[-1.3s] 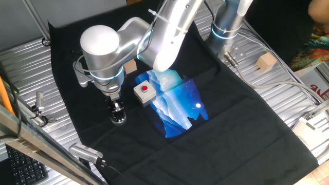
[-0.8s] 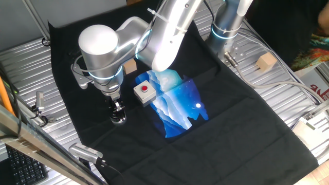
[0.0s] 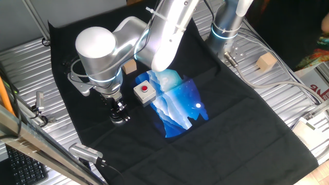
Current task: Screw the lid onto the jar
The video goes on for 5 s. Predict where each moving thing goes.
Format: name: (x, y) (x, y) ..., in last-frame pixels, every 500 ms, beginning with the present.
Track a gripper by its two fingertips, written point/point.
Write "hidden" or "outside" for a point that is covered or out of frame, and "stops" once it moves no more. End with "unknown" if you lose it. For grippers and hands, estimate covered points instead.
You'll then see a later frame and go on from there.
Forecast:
gripper: (123, 118)/(110, 106) (124, 118)/(107, 103) (124, 115)/(106, 102) (126, 112)/(104, 104) (127, 111)/(104, 107) stops

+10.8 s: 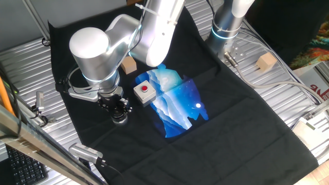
gripper: (124, 113)/(110, 110) (124, 114)/(110, 110) (124, 114)/(111, 109) (124, 114)/(111, 109) (123, 115)/(111, 108) (123, 115)/(112, 108) (122, 116)/(112, 107) (121, 116)/(113, 106) (121, 117)/(113, 106) stops

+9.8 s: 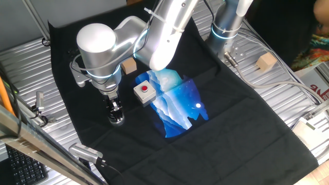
gripper: (117, 118)/(111, 106) (118, 118)/(110, 104) (119, 117)/(108, 105) (123, 116)/(104, 105) (125, 113)/(102, 109) (124, 112)/(102, 111) (122, 113)/(104, 111) stops

